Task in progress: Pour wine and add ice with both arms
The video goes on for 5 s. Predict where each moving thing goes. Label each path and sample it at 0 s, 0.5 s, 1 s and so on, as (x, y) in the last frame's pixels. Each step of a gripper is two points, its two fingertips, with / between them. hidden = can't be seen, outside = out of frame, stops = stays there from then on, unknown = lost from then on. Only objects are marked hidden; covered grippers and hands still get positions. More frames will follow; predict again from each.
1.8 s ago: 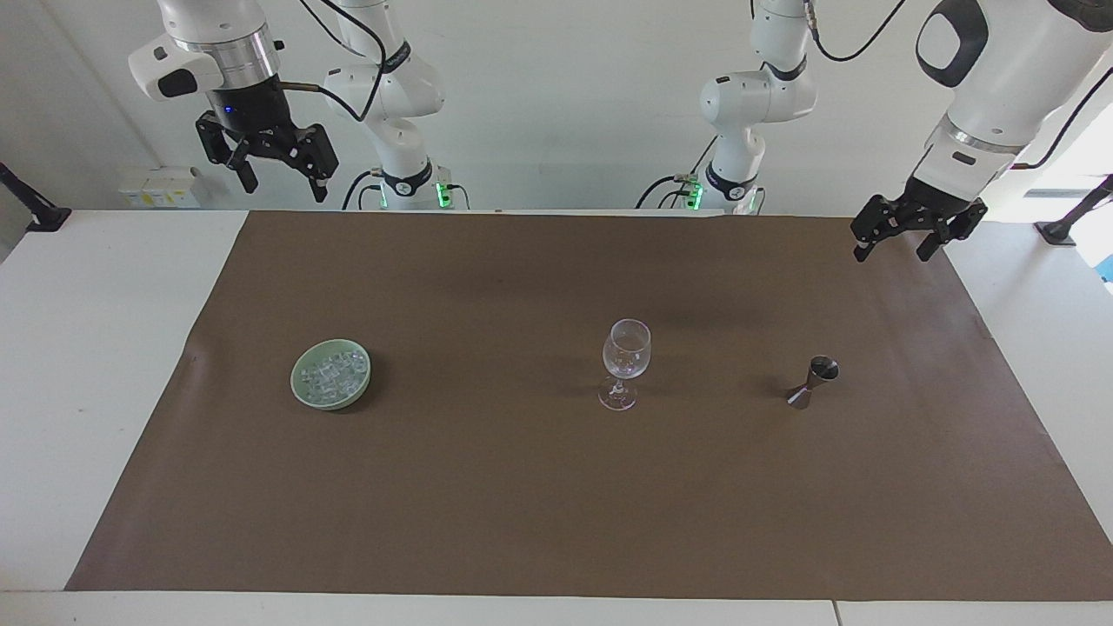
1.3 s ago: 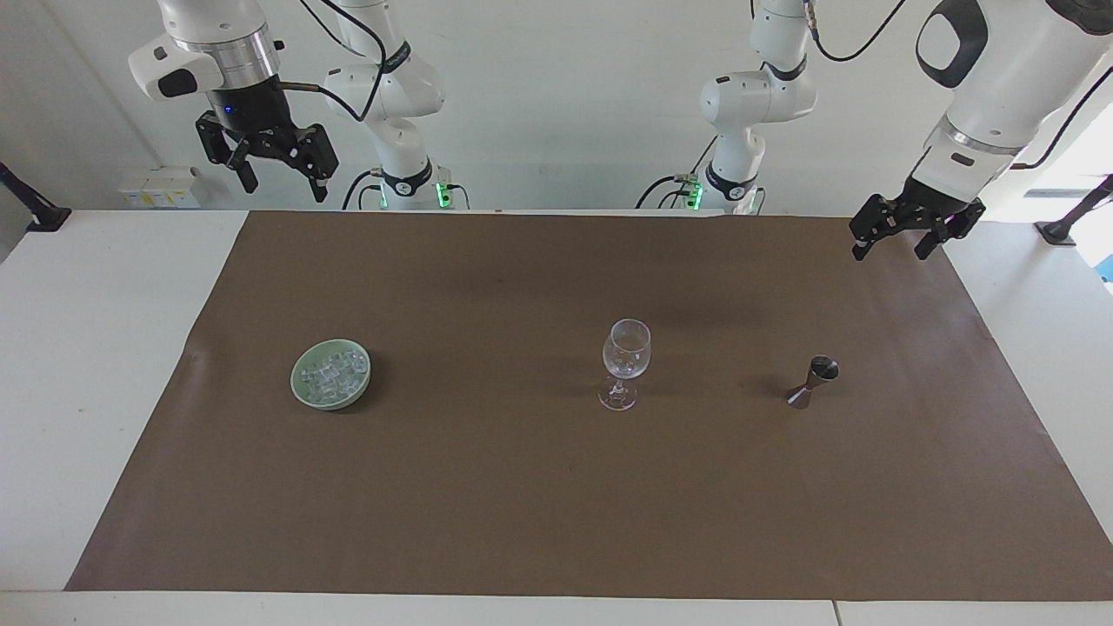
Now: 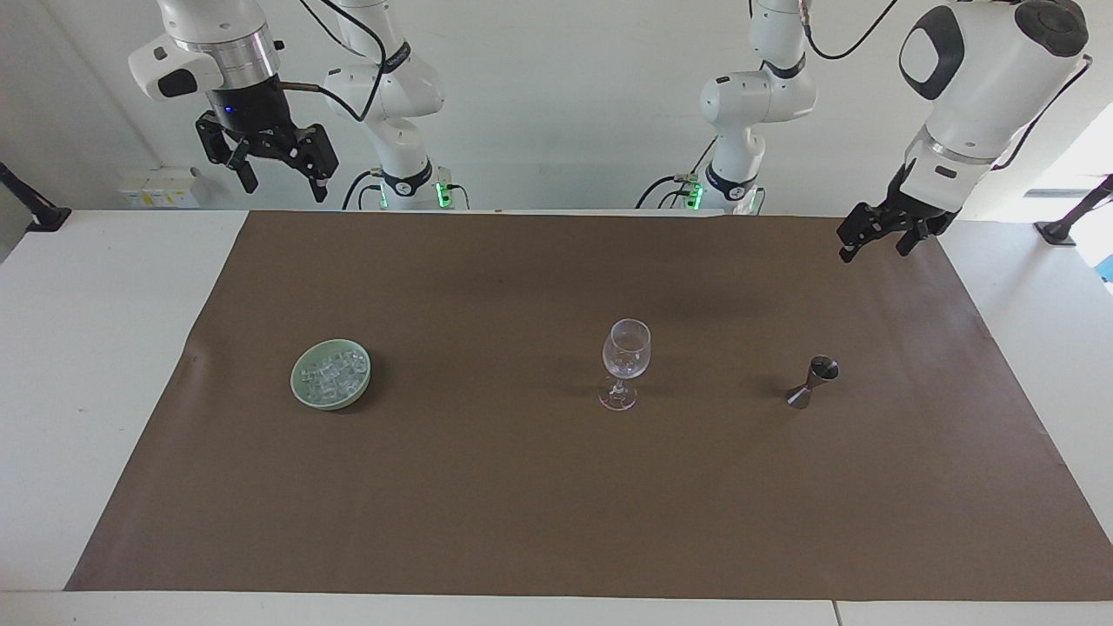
robot's left gripper: (848, 258)/(900, 251) (854, 263)/(898, 248) (858, 265)/(885, 243) (866, 276)/(872, 243) (858, 293)/(853, 254) (856, 320)/(835, 280) (872, 340)/(838, 303) (867, 361)/(828, 326) (843, 376)/(803, 342) (837, 392)/(795, 360) (831, 399)/(787, 369)

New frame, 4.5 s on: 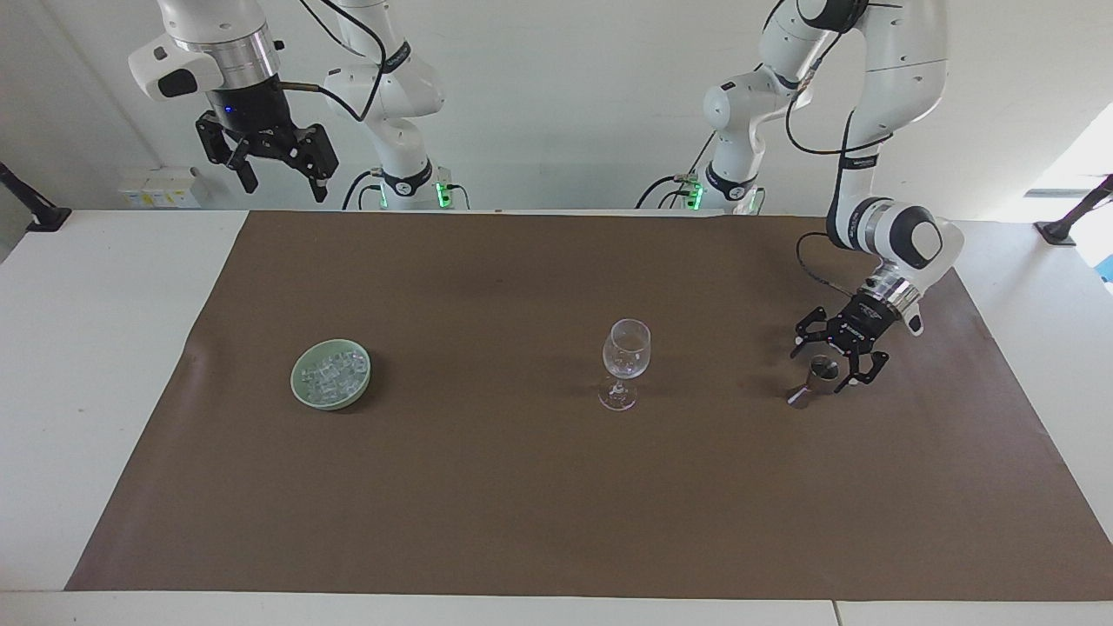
steel jigger: (812, 381) (812, 381) (812, 381) (812, 381) (813, 382) (822, 383) (810, 389) (786, 382) (740, 363) (698, 349) (672, 340)
robot's left gripper: (837, 392)/(795, 361) (830, 400)/(786, 370) (824, 402)/(787, 377) (823, 403)/(795, 385) (816, 400)/(801, 391) (825, 403)/(814, 396) (818, 413)/(806, 405) (791, 403)/(779, 395) (739, 384)/(727, 376) (696, 370)/(685, 363) (672, 362)/(662, 355)

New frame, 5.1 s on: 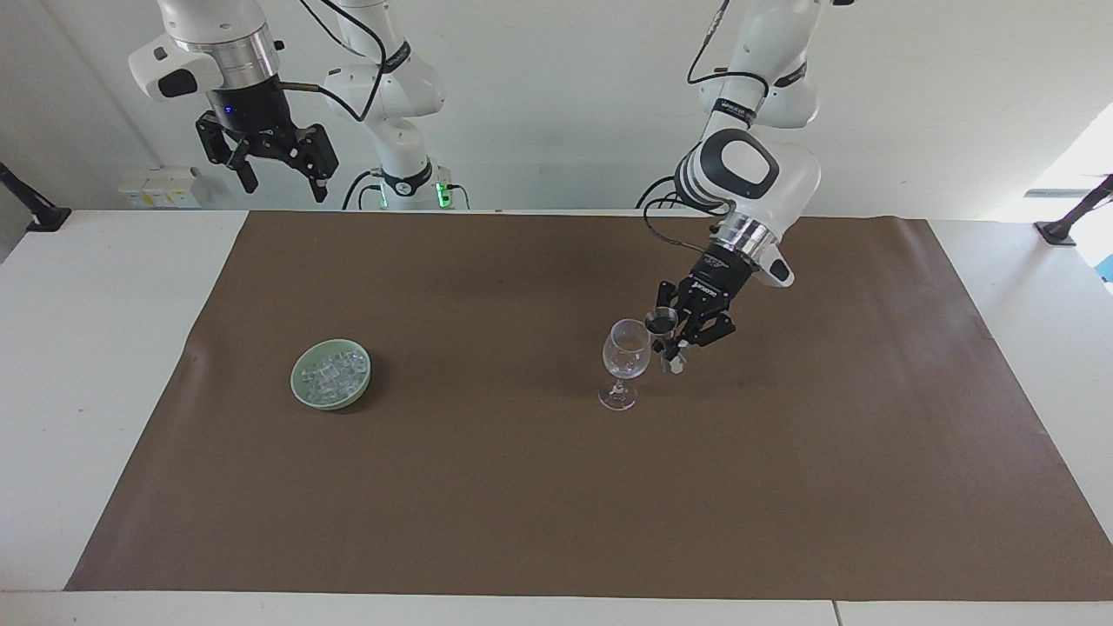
robot's left gripper: (668, 360)/(658, 354) (668, 360)/(658, 354) (664, 359)/(656, 354) (665, 359)/(659, 355) (664, 358)/(659, 355) (670, 360)/(665, 357) (668, 364)/(663, 361) (669, 365)/(666, 363) (673, 367)/(670, 365) stops

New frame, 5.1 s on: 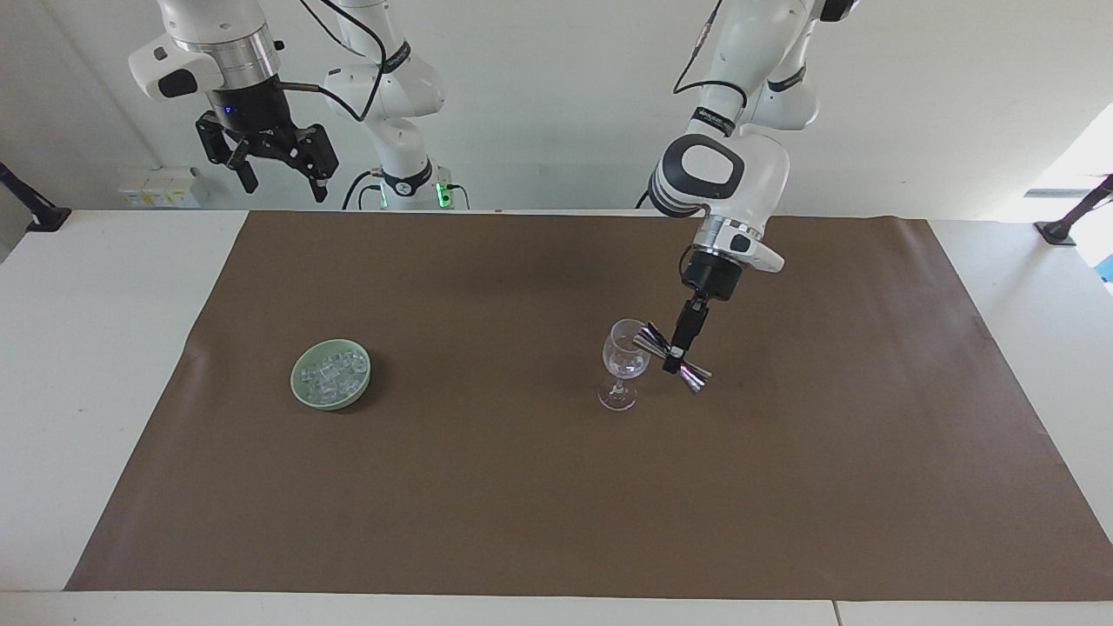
steel jigger: (671, 358) (667, 355) (661, 357) (666, 358) (673, 362) (671, 362) (671, 362) (674, 362) (691, 362) (708, 359) (715, 354)
robot's left gripper: (671, 374)/(671, 373) (666, 373)/(667, 373) (659, 372)/(661, 373) (664, 375)/(666, 376) (670, 377)/(673, 379) (668, 377)/(672, 379) (667, 377)/(671, 379) (669, 377)/(672, 379) (691, 377)/(688, 376) (710, 378)/(703, 374) (713, 373)/(703, 367)

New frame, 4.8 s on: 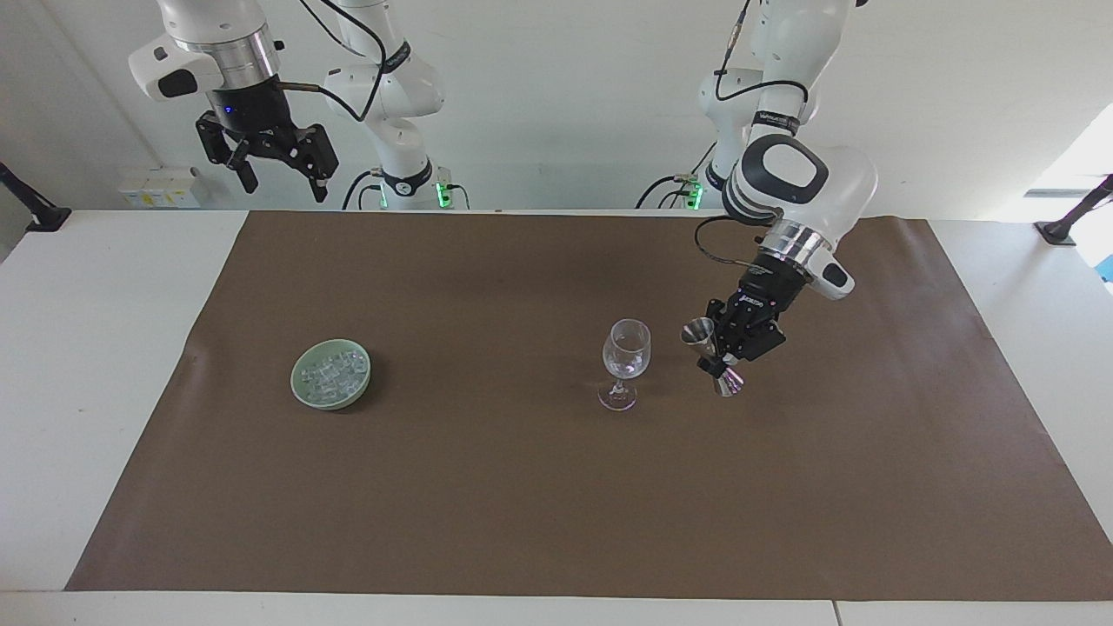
steel jigger: (713, 356) (720, 348) (728, 334) (743, 318) (760, 307) (780, 293) (791, 283) (796, 280) (793, 280) (790, 281) (795, 296)
robot's left gripper: (715, 376)/(705, 371) (721, 371)/(710, 363) (722, 352)/(713, 344) (738, 332)/(730, 323) (757, 329)/(748, 319) (773, 313)/(767, 303) (785, 302)/(779, 292) (788, 299)/(783, 289) (786, 298)/(780, 289) (783, 298)/(778, 288) (790, 315)/(784, 305)
robot's right gripper: (255, 188)/(320, 197) (255, 188)/(320, 197) (255, 188)/(320, 197) (255, 188)/(320, 197) (255, 188)/(320, 197) (255, 188)/(320, 197) (254, 189)/(318, 198) (269, 236)/(331, 244) (269, 275)/(325, 283) (288, 319)/(340, 326) (299, 358)/(347, 366)

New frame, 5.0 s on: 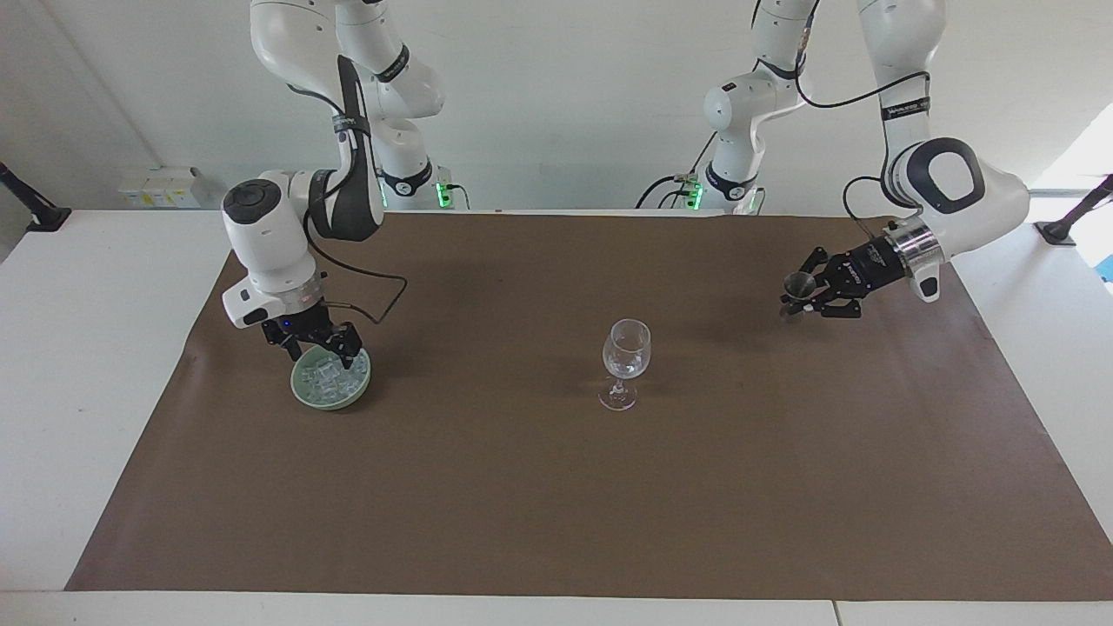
steel jigger: (795, 296) (817, 338) (822, 362) (815, 369) stops
clear ice cube: (325, 372) (325, 372) (325, 372) (325, 372) (342, 358) (403, 324) (515, 290) (599, 287) (630, 303) (634, 323) (629, 347)
robot's left gripper: (790, 314)/(784, 304) (817, 360)/(809, 351) (821, 383)/(812, 374) (809, 389)/(800, 381) (806, 390)/(796, 382) (818, 395)/(789, 372) (838, 392)/(798, 360) (854, 378)/(819, 345) (882, 357)/(857, 326) (902, 340)/(889, 311) (907, 321)/(906, 297)
robot's right gripper: (299, 358)/(347, 366) (307, 362)/(347, 368) (314, 366)/(346, 371) (320, 371)/(339, 374) (318, 365)/(336, 367) (391, 324)/(410, 325) (505, 292)/(523, 290) (595, 284)/(612, 280) (624, 308)/(642, 303) (631, 327)/(649, 324) (627, 330)/(652, 326)

